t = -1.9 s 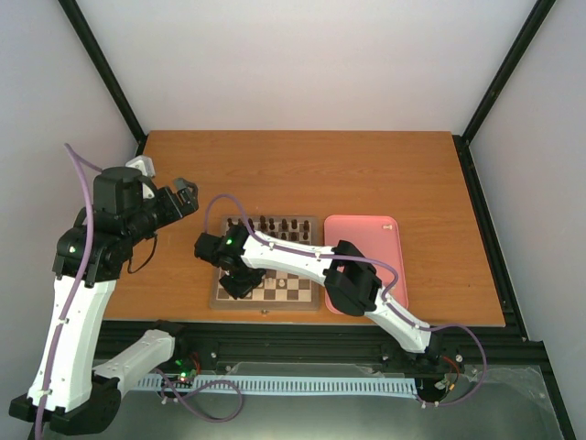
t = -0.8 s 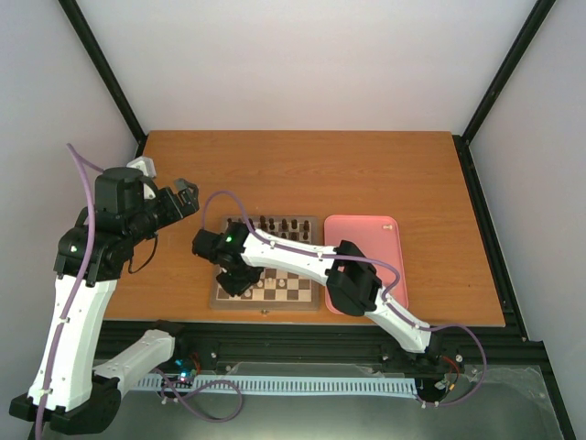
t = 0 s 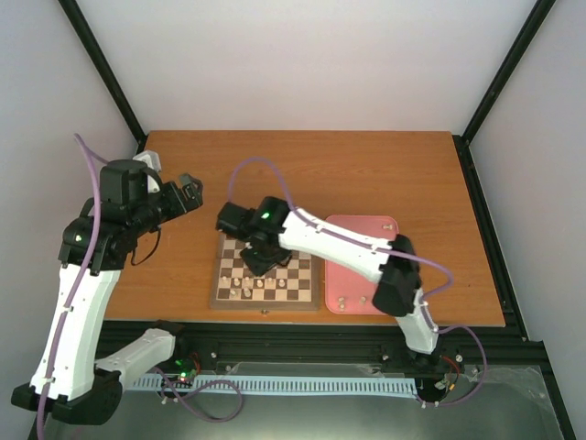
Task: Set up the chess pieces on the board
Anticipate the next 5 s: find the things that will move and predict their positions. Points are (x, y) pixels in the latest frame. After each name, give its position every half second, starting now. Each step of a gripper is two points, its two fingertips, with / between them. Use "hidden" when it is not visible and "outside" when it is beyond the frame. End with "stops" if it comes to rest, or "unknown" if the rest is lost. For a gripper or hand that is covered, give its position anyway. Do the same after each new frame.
robot's left gripper: (164, 199)/(200, 183) (170, 196)/(205, 180) (176, 198)/(211, 183) (179, 205)/(213, 191) (179, 206)/(213, 191) (180, 207)/(214, 193) (180, 207)/(214, 193) (181, 207)/(215, 193) (181, 209)/(216, 195) (176, 202)/(211, 187) (144, 195)/(180, 178)
robot's right gripper: (260, 268)/(271, 260) (356, 266)/(371, 263) (357, 276)/(370, 275) (352, 296)/(365, 293) (354, 298)/(367, 296) (354, 297)/(367, 295) (355, 298)/(367, 295) (357, 301)/(366, 299) (360, 295)/(364, 294) (334, 251)/(338, 249) (257, 254)/(260, 251)

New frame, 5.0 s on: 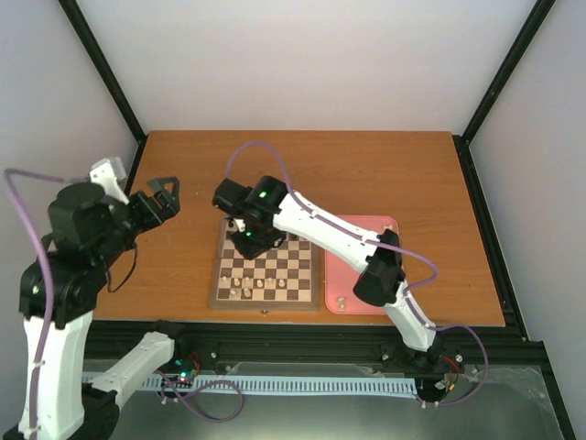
robot's left gripper: (141, 196)/(177, 179) (128, 208)/(163, 192) (128, 212)/(163, 195) (131, 213)/(166, 196) stops
robot's right gripper: (252, 255)/(255, 253) (220, 286)/(223, 283) (217, 290)/(219, 287) (220, 291)/(222, 289) (221, 294)/(224, 291) stops

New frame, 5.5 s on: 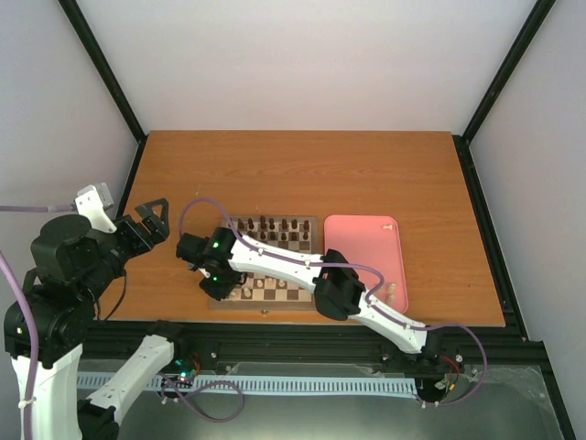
robot's left gripper: (130, 217)/(166, 200) (131, 217)/(167, 201) (133, 217)/(169, 201) (143, 206)/(181, 191) (165, 204)/(200, 191) (175, 207)/(209, 194) stops
robot's right gripper: (220, 296)/(225, 290) (218, 291)/(224, 285) (219, 278)/(227, 268) (302, 250)/(315, 242) (380, 276)/(395, 276) (386, 288)/(400, 290) (384, 287)/(399, 290) (386, 297)/(399, 300) (384, 297)/(397, 300) (385, 297)/(398, 300) (387, 291)/(400, 294)

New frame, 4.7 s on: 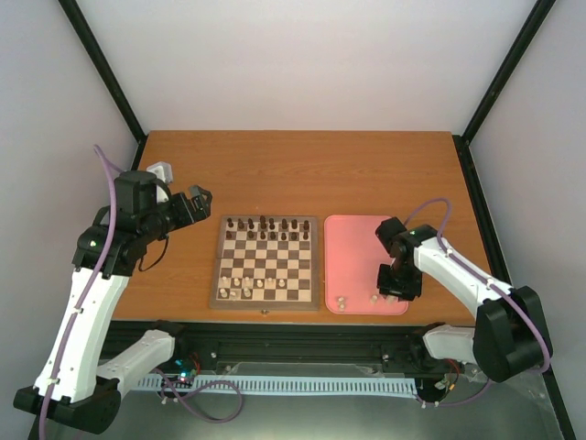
robot's left gripper: (176, 208)/(211, 195) (175, 208)/(210, 195) (175, 208)/(209, 195) (175, 208)/(210, 195) (174, 205)/(208, 192) (166, 208)/(201, 195) (156, 216)/(192, 203) stops
robot's right gripper: (385, 296)/(399, 299) (387, 290)/(400, 293) (389, 288)/(399, 290) (392, 284)/(397, 285) (373, 247)/(378, 247) (288, 264)/(292, 261) (261, 290)/(265, 287) stops

